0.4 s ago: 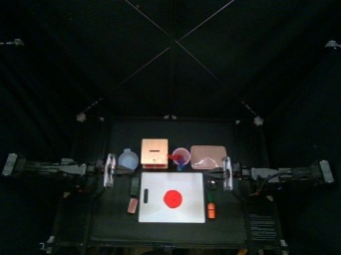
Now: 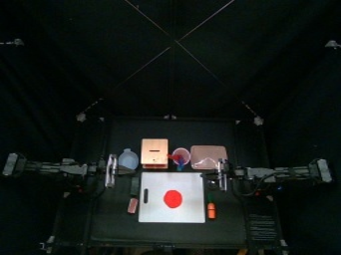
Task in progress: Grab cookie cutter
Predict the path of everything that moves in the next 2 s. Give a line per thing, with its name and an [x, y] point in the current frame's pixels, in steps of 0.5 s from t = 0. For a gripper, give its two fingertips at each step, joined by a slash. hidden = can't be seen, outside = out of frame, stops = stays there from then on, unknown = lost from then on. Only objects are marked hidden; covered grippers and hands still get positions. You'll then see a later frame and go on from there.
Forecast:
robot's right gripper: [202, 175]/[202, 175] [210, 179]/[210, 179] [212, 186]/[213, 175] [211, 187]/[213, 177] [211, 186]/[212, 179]

